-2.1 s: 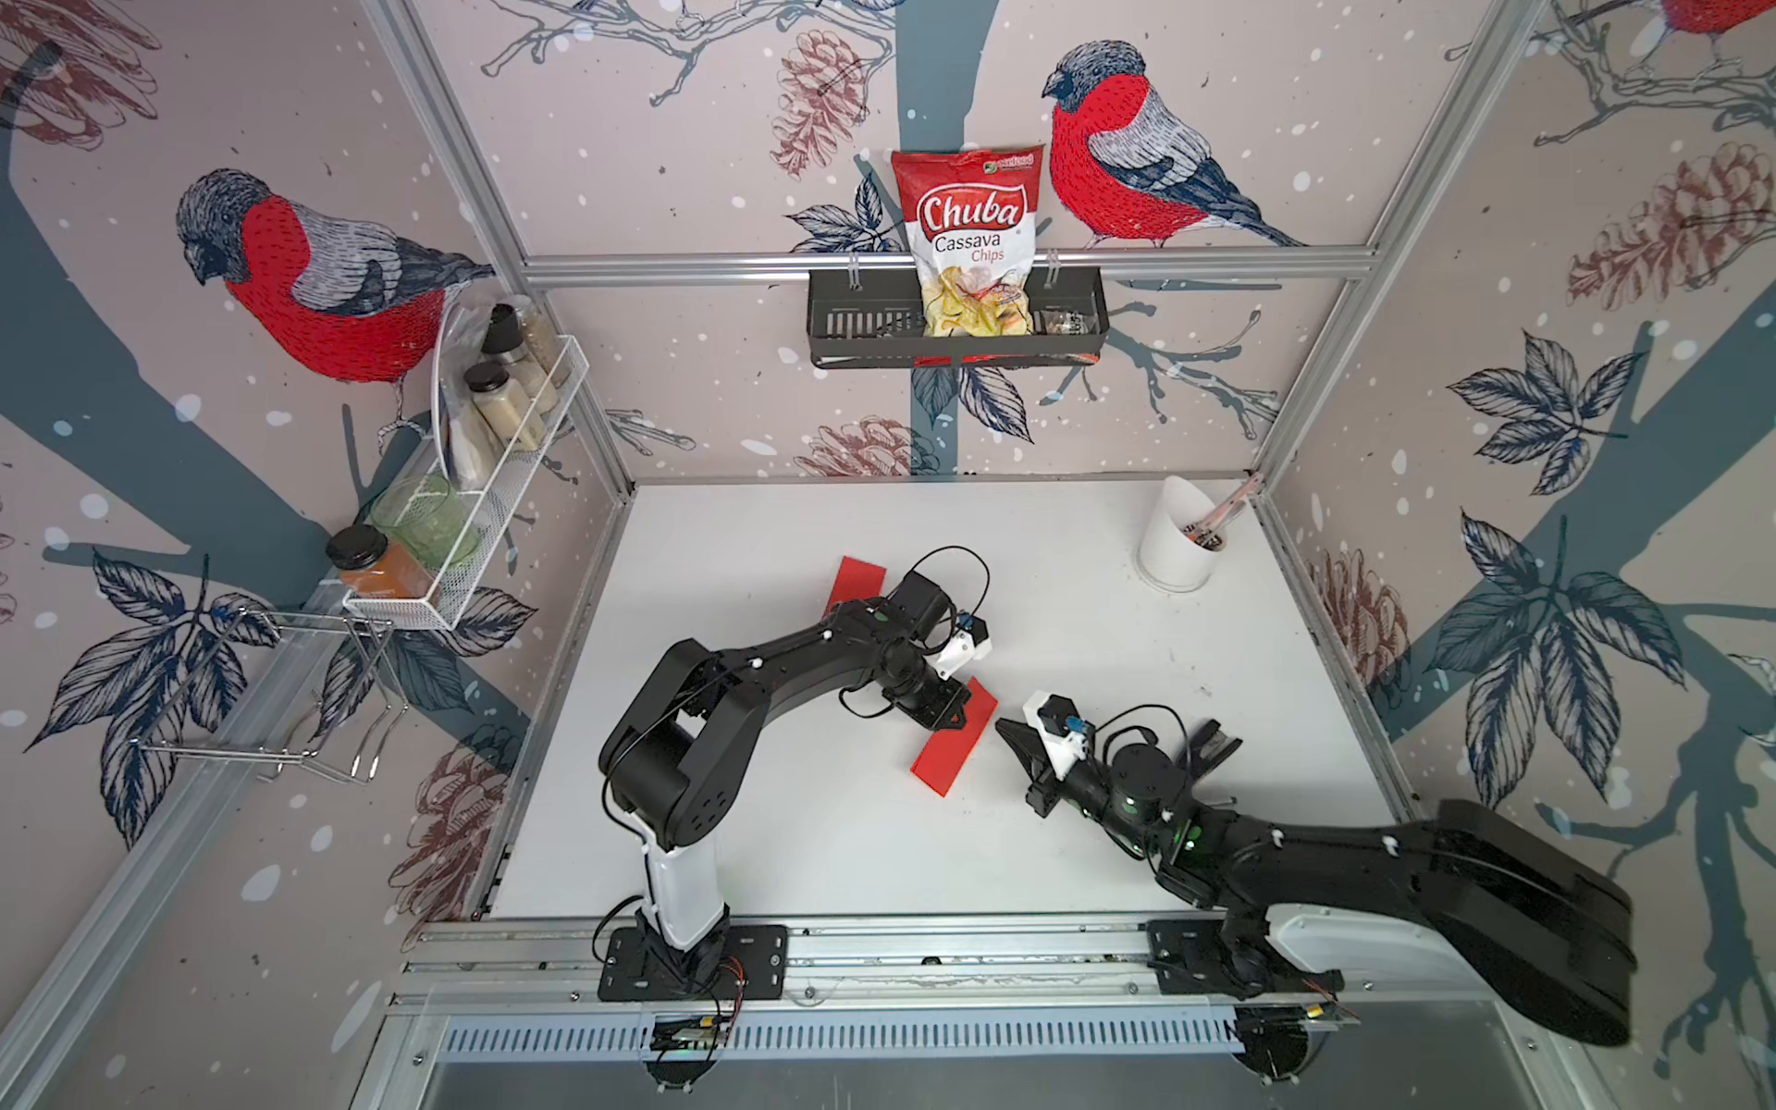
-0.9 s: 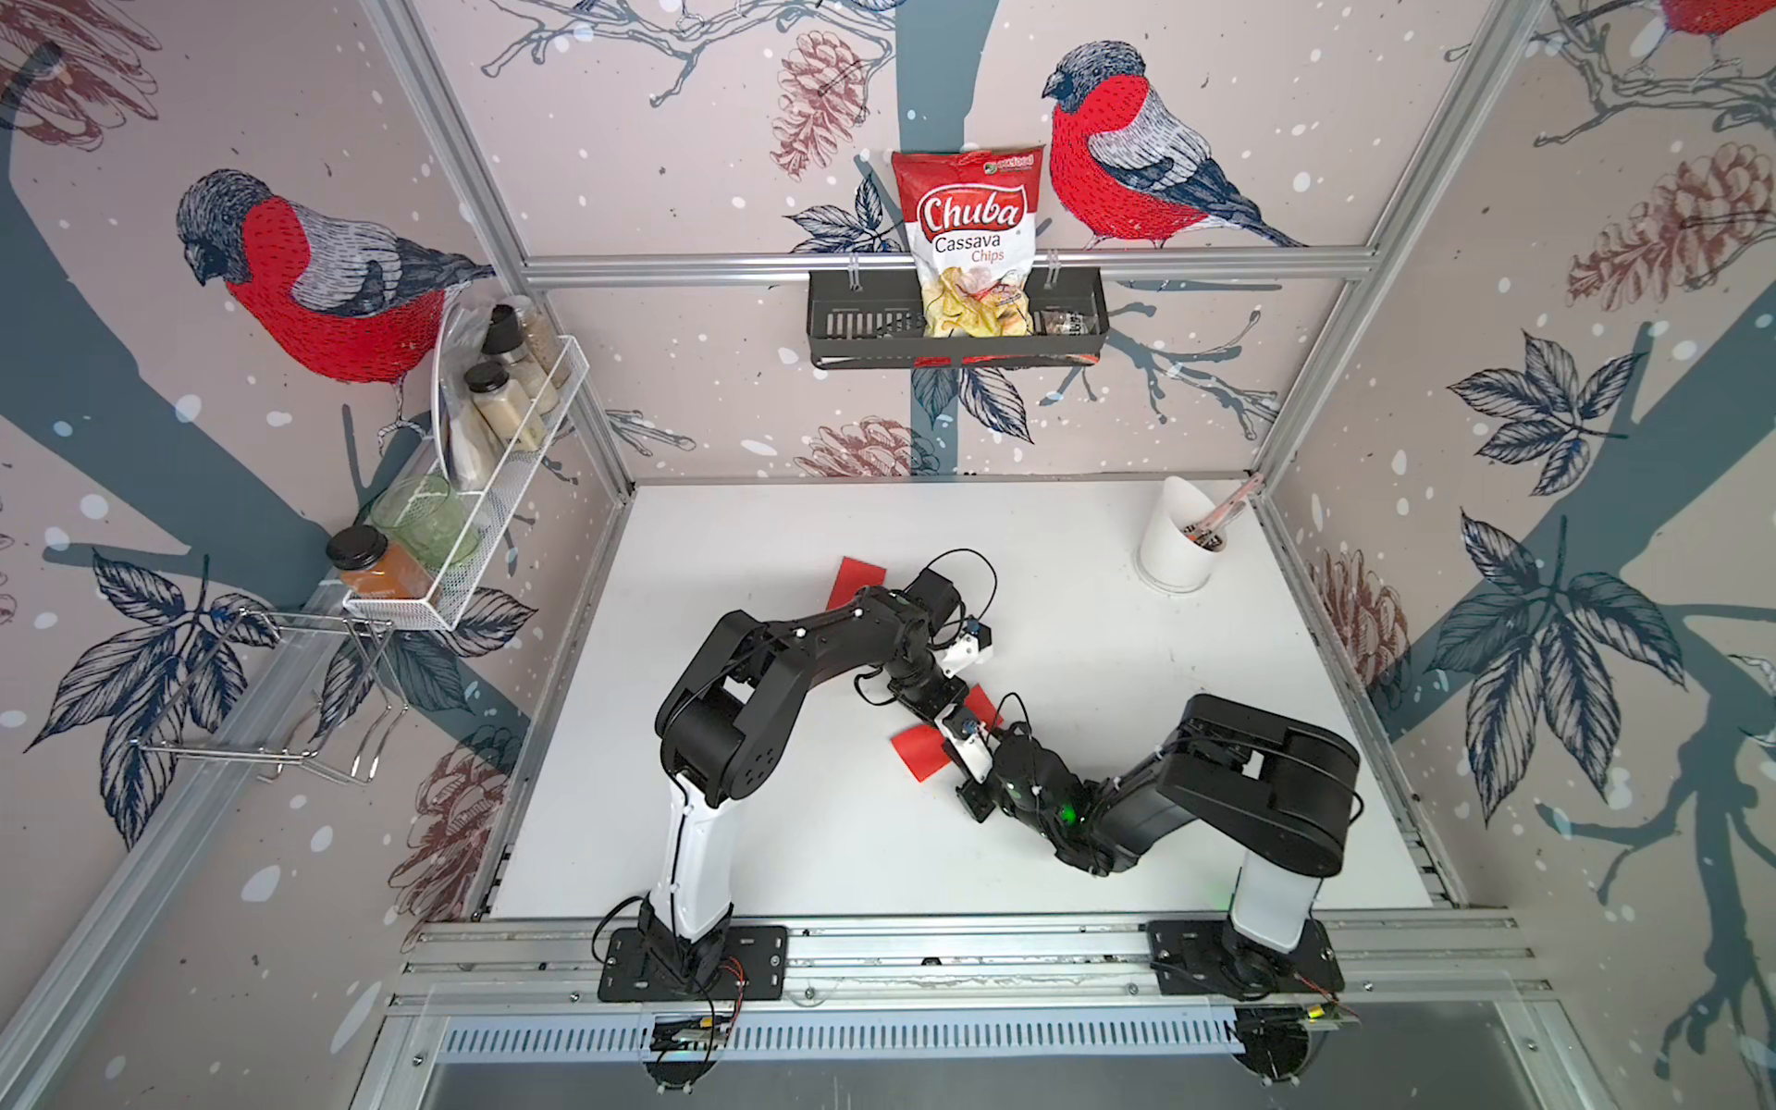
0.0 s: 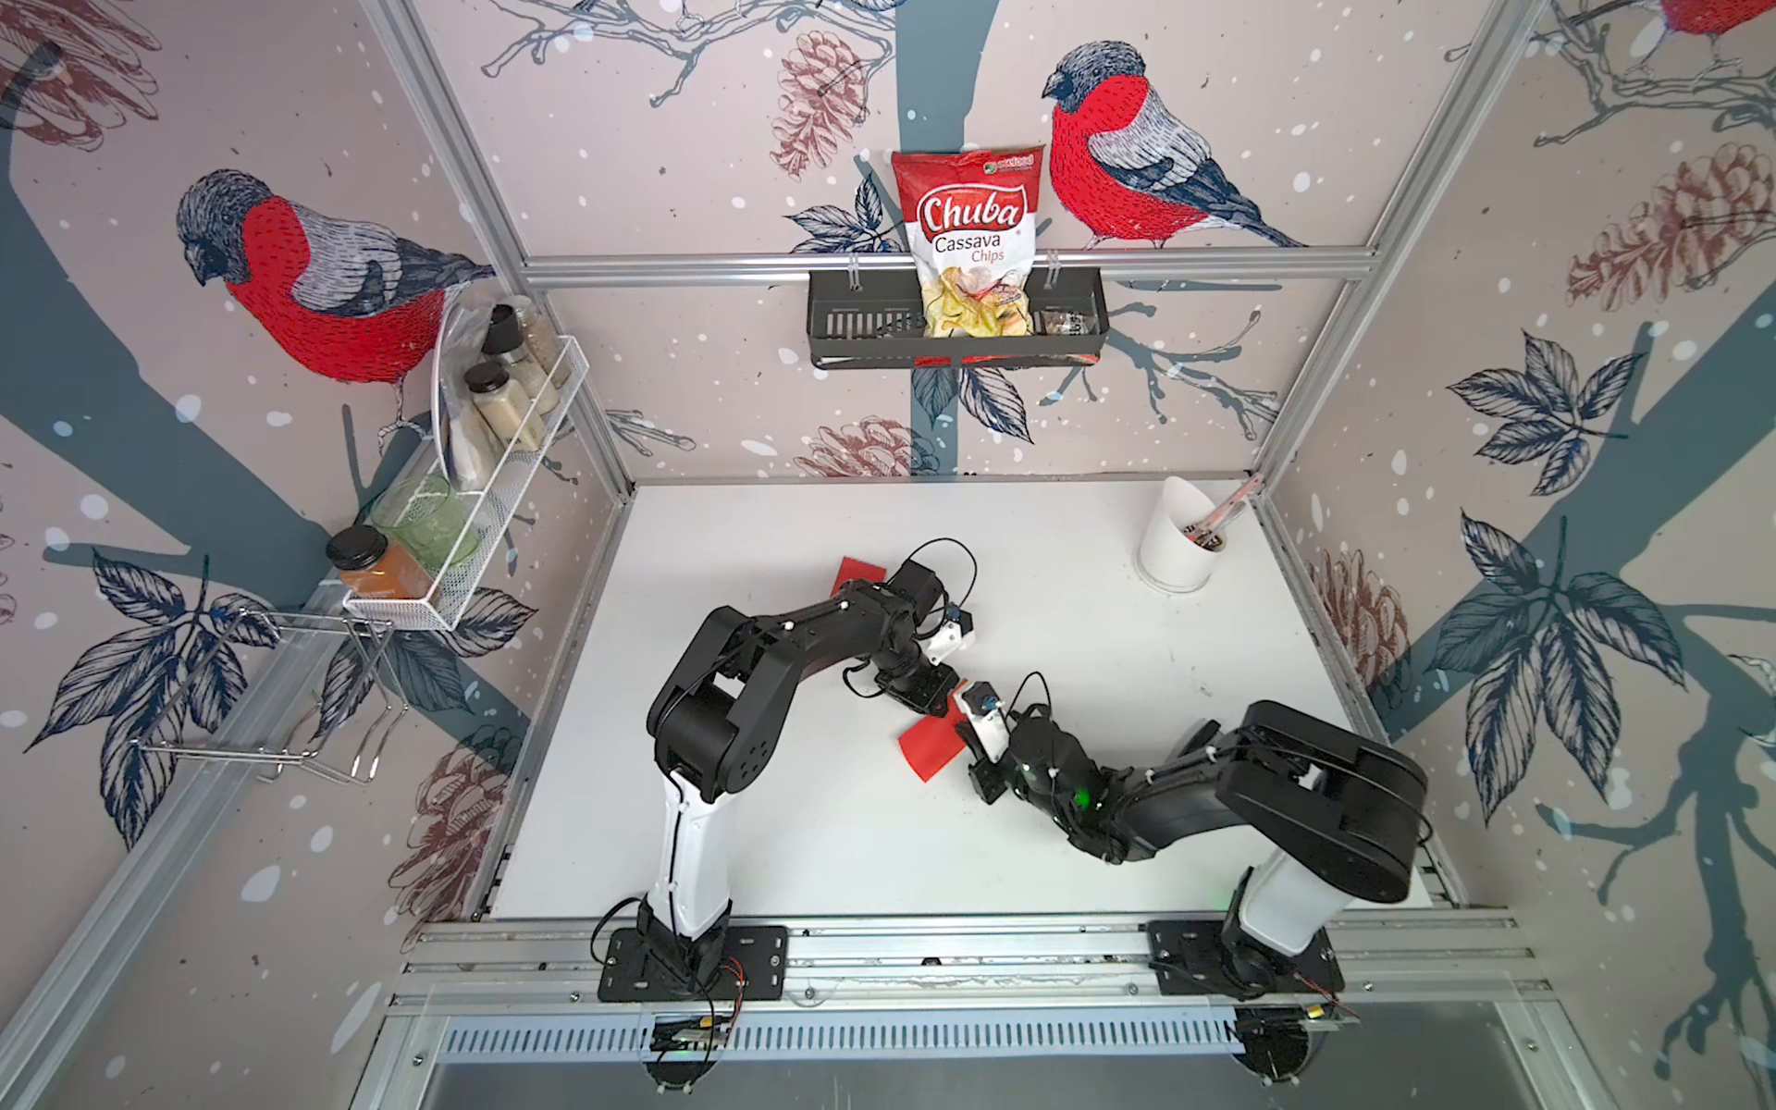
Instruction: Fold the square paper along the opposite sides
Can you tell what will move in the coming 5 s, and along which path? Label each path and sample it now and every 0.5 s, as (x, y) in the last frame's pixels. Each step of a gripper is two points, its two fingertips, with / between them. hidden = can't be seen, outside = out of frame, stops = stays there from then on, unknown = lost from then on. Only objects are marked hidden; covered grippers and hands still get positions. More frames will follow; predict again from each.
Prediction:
robot's right gripper: (958, 728)/(960, 727) (957, 728)/(958, 727) (960, 725)/(961, 724) (992, 708)/(993, 708) (959, 696)/(960, 696) (987, 677)/(988, 676) (942, 708)/(943, 707) (931, 731)/(932, 730) (912, 751)/(913, 750) (896, 771)/(897, 770) (939, 738)/(940, 737)

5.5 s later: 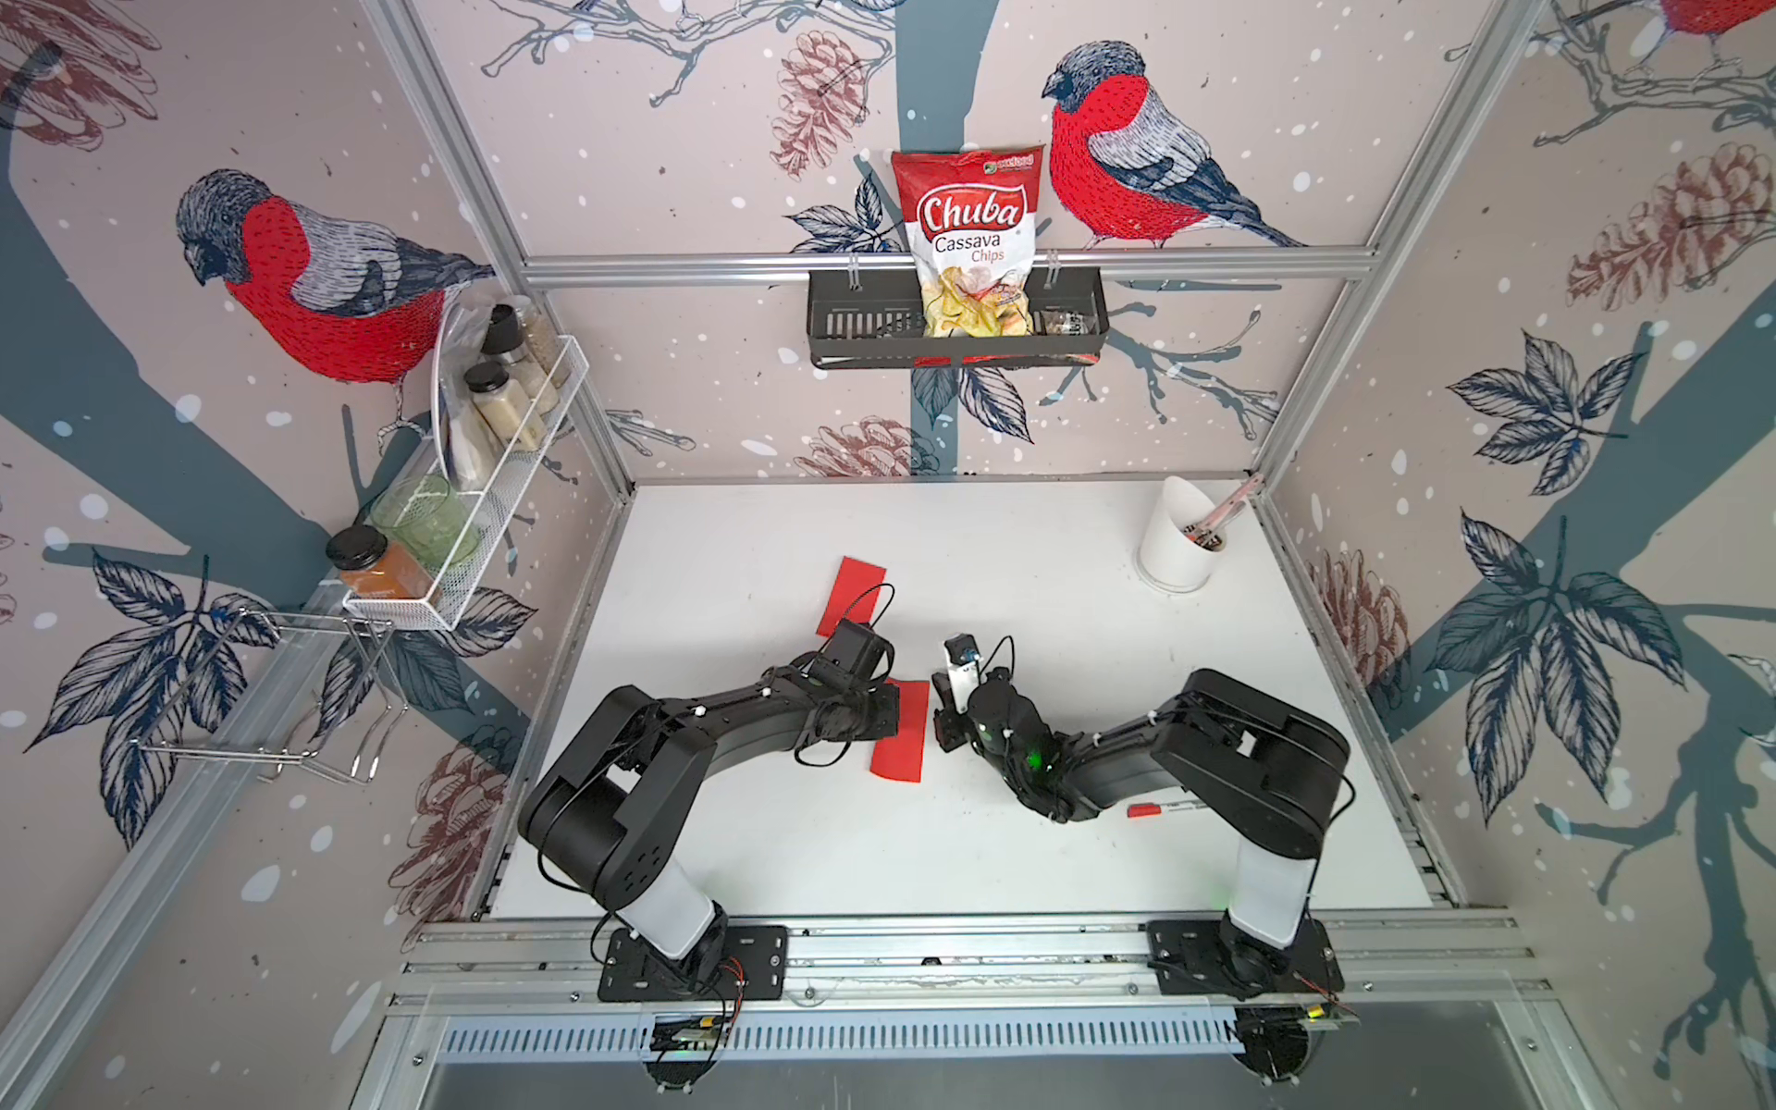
red folded paper: (902, 730) (904, 724) (905, 723) (903, 724) (896, 726) (892, 727) (894, 723) (911, 691) (949, 645) (976, 634) (999, 624)
robot's left gripper: (885, 720)/(886, 720) (890, 717)/(890, 716) (887, 718)/(887, 718) (886, 719)/(887, 719) (877, 724)/(877, 724) (874, 723)/(875, 723) (877, 719)/(877, 719) (888, 705)/(889, 705) (958, 607)/(959, 607) (949, 612)/(967, 611) (937, 585)/(975, 582)
robot's right gripper: (934, 679)/(936, 678) (926, 694)/(926, 693) (942, 674)/(943, 673) (905, 674)/(906, 674) (945, 653)/(946, 653) (908, 724)/(909, 723) (932, 734)/(934, 734) (955, 734)/(956, 734) (1030, 690)/(1031, 690) (1041, 687)/(1042, 687) (1046, 661)/(1060, 659)

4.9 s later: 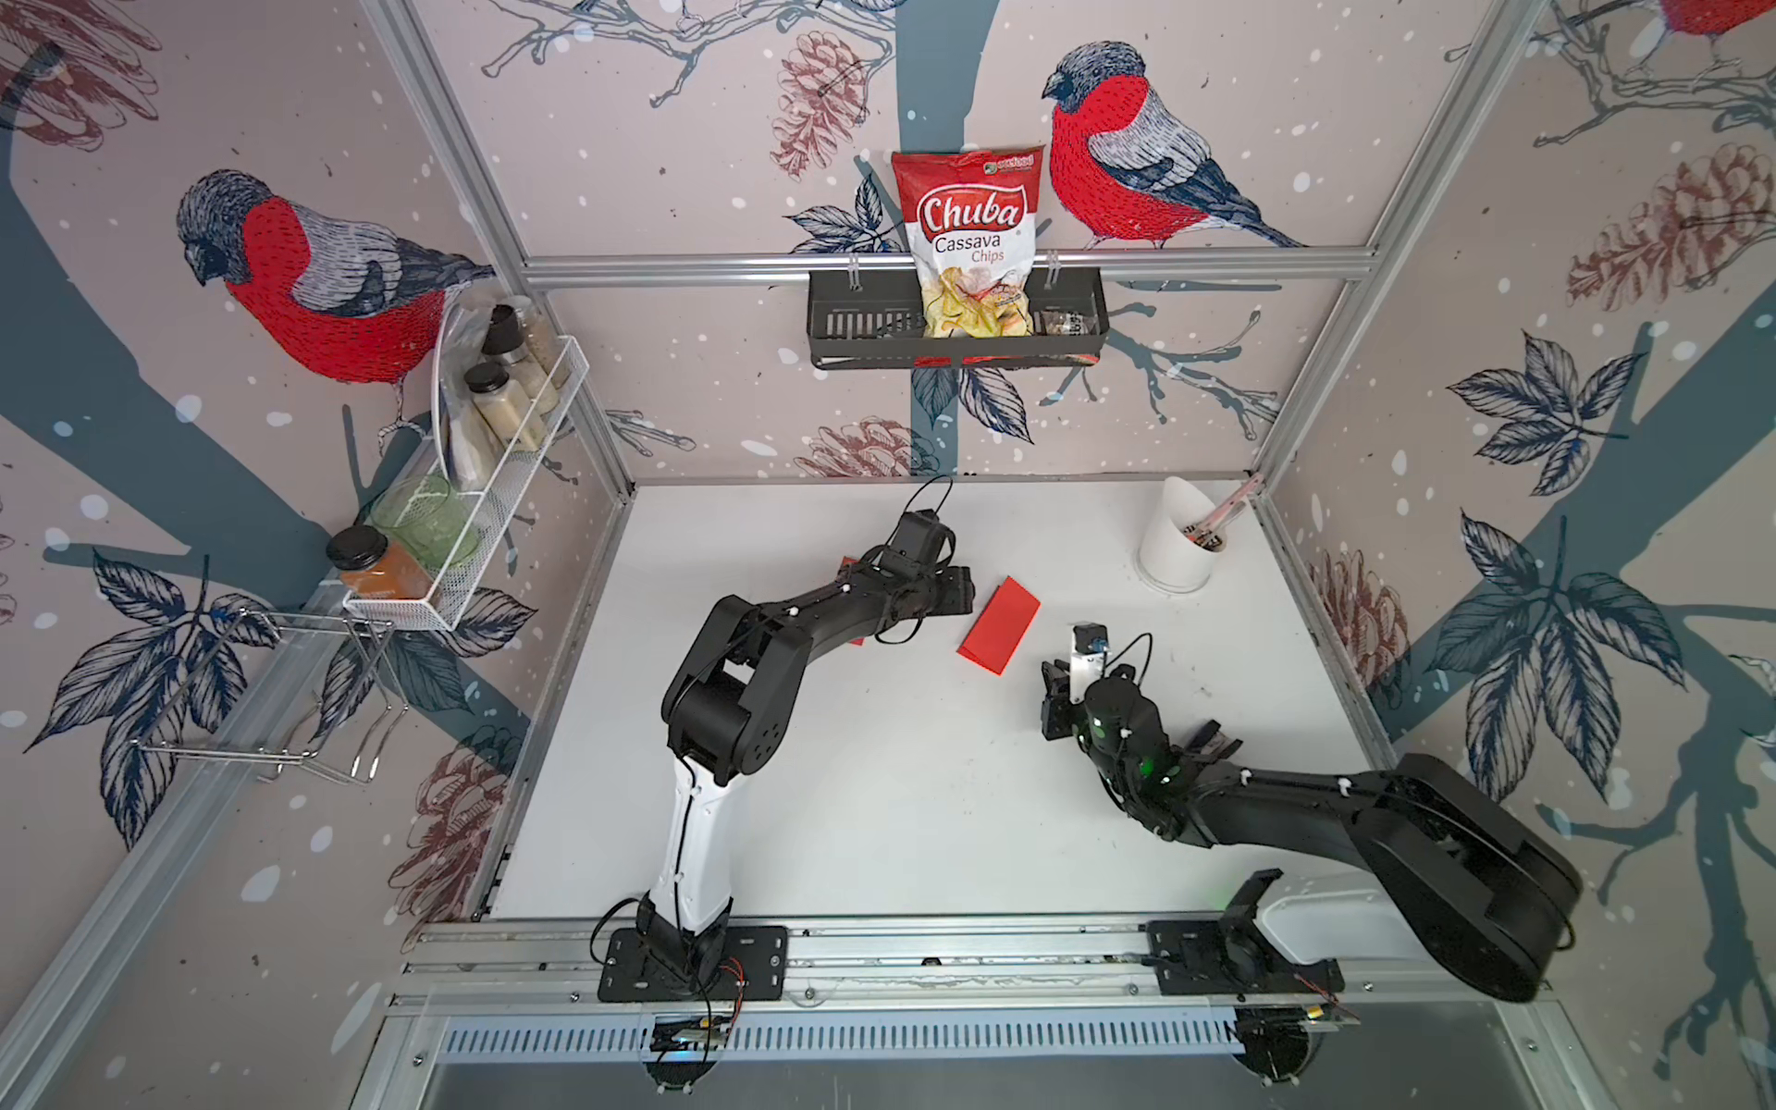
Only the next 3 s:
robot's left gripper: (937, 592)/(974, 589) (926, 569)/(966, 566) (892, 565)/(936, 562) (879, 575)/(924, 572) (828, 573)/(892, 577) (693, 652)/(765, 648) (687, 621)/(753, 616)
robot's right gripper: (1044, 666)/(1055, 663) (1057, 617)/(1063, 618) (1031, 605)/(1035, 606) (1010, 597)/(1014, 598) (1039, 543)/(1102, 548) (1162, 643)/(1236, 654) (1198, 605)/(1269, 624)

